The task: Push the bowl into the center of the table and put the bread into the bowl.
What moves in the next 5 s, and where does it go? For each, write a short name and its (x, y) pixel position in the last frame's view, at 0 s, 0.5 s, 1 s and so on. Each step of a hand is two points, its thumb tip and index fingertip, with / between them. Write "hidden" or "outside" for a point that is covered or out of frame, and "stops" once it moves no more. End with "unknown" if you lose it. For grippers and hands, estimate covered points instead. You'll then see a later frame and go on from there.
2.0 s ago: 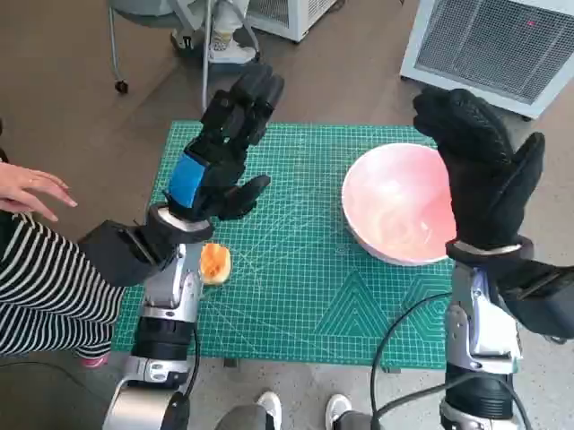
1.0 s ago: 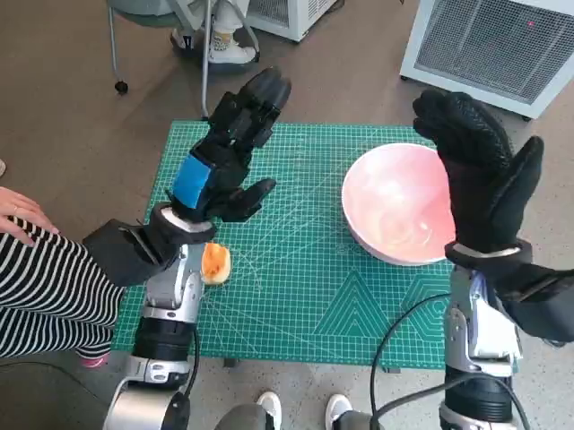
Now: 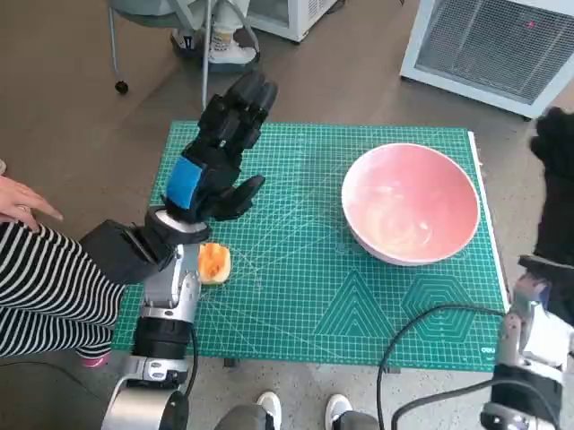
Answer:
pink bowl: (410, 204) (410, 204) (403, 205) (397, 206) (387, 207) (360, 211) (347, 211) (336, 211) (330, 211) stops
left robot hand: (262, 178)/(257, 74) (262, 180)/(256, 75) (258, 179)/(252, 74) (255, 179)/(249, 73) (251, 179)/(244, 73) (244, 181)/(235, 75) (243, 184)/(233, 78) (244, 187)/(233, 82) (251, 185)/(241, 79) (265, 178)/(259, 67) (280, 175)/(286, 55)
right robot hand: outside outside outside outside (508, 165)/(467, 156) (479, 154)/(437, 145) (468, 145)/(424, 137) (461, 136)/(416, 129) (468, 130)/(418, 117) (496, 127)/(435, 97) (506, 132)/(434, 93)
human hand: (38, 230)/(62, 219) (30, 215)/(44, 206) (25, 212)/(39, 206) (21, 210)/(33, 207) (18, 208)/(29, 207) (20, 212)/(29, 208) (21, 211)/(28, 208) (21, 210)/(28, 207) (20, 210)/(27, 206) stops

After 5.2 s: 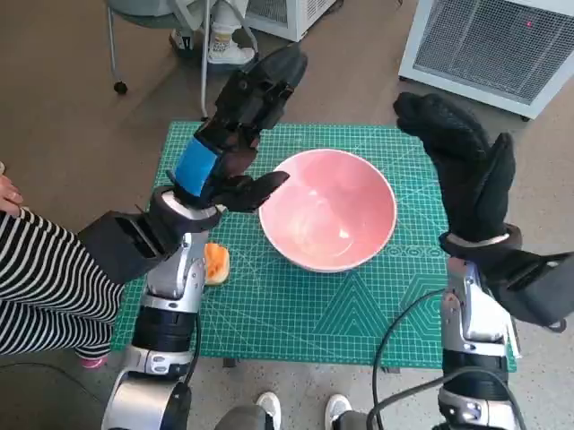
long ridged bread roll: (196, 262) (196, 262) (196, 262) (196, 262) (196, 262) (196, 262) (196, 258) (197, 252) (196, 248) (192, 251) (227, 198)
left robot hand: (286, 175)/(299, 50) (242, 193)/(265, 86) (198, 212)/(231, 122) (172, 232)/(213, 157) (175, 256)/(217, 190) (178, 279)/(222, 223) (181, 285)/(227, 232) (184, 278)/(231, 227) (191, 273)/(230, 230) (188, 276)/(229, 240) (227, 229)/(268, 181)
right robot hand: (505, 136)/(429, 96) (507, 139)/(429, 99) (510, 141)/(430, 103) (510, 143)/(429, 105) (508, 143)/(427, 106) (505, 143)/(424, 106) (504, 144)/(424, 107) (504, 145)/(425, 108) (505, 149)/(426, 111) (505, 150)/(427, 112) (509, 153)/(431, 113)

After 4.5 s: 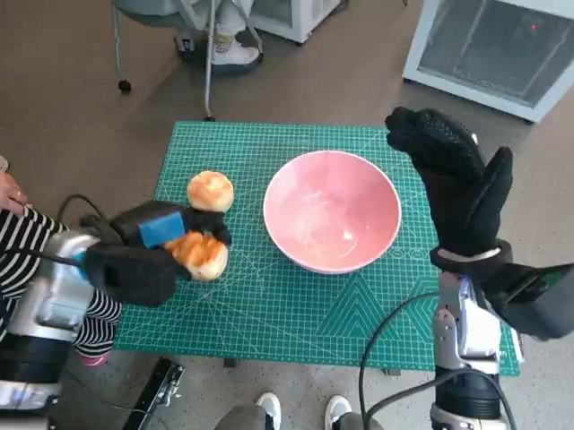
long ridged bread roll: (192, 251) (227, 198) (279, 173) (335, 175) (342, 219) stops
left robot hand: (188, 276)/(229, 240) (227, 229)/(268, 181) (278, 205)/(324, 155) (332, 206)/(381, 160) (330, 235)/(389, 194) (318, 230)/(380, 174) (272, 202)/(326, 130) (224, 184)/(268, 107) (203, 188)/(242, 117) (201, 203)/(236, 140) (203, 220)/(234, 166)
right robot hand: (505, 150)/(427, 112) (509, 153)/(431, 113) (517, 159)/(438, 118) (525, 167)/(446, 125) (534, 173)/(458, 129) (536, 173)/(460, 129) (535, 172)/(459, 129) (532, 171)/(457, 128) (530, 171)/(455, 128) (532, 170)/(457, 127) (536, 168)/(460, 125)

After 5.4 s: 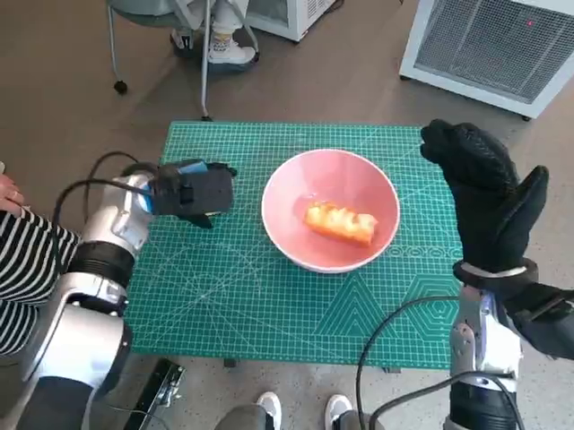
round bread bun: (209, 193) hidden hidden hidden hidden (272, 133) (308, 174) (319, 220) (314, 240) stops
left robot hand: (211, 226)/(236, 173) (218, 223)/(240, 174) (221, 218)/(239, 183) (218, 213)/(232, 177) (243, 188)/(264, 153) (269, 163)/(297, 129) (305, 195)/(341, 168) (306, 238)/(353, 207) (293, 249)/(356, 198) (300, 228)/(358, 149) (314, 179)/(338, 67)
right robot hand: (542, 168)/(465, 125) (541, 168)/(465, 125) (542, 174)/(466, 130) (544, 175)/(468, 130) (542, 175)/(467, 130) (541, 175)/(466, 130) (541, 176)/(466, 132) (545, 180)/(470, 134) (549, 179)/(473, 133) (555, 170)/(478, 124) (564, 145)/(483, 95)
human hand: (19, 213)/(23, 202) (12, 212)/(24, 204) (4, 224)/(9, 215) outside outside outside outside outside outside outside outside

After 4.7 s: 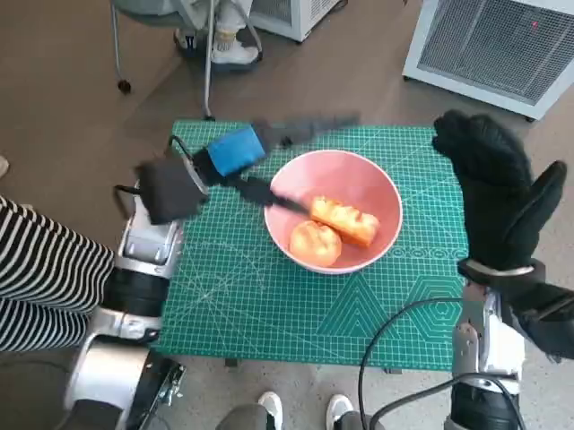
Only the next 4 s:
left robot hand: (308, 212)/(357, 118) (317, 157)/(325, 33) (292, 150)/(303, 21) (281, 148)/(290, 21) (269, 147)/(276, 22) (263, 150)/(268, 27) (260, 154)/(263, 35) (257, 159)/(258, 42) (257, 160)/(257, 46)
right robot hand: (560, 164)/(481, 117) (567, 133)/(484, 81) (548, 120)/(467, 68) (542, 114)/(461, 64) (535, 108)/(454, 61) (531, 106)/(450, 60) (529, 107)/(448, 62) (526, 108)/(446, 63) (524, 110)/(445, 64)

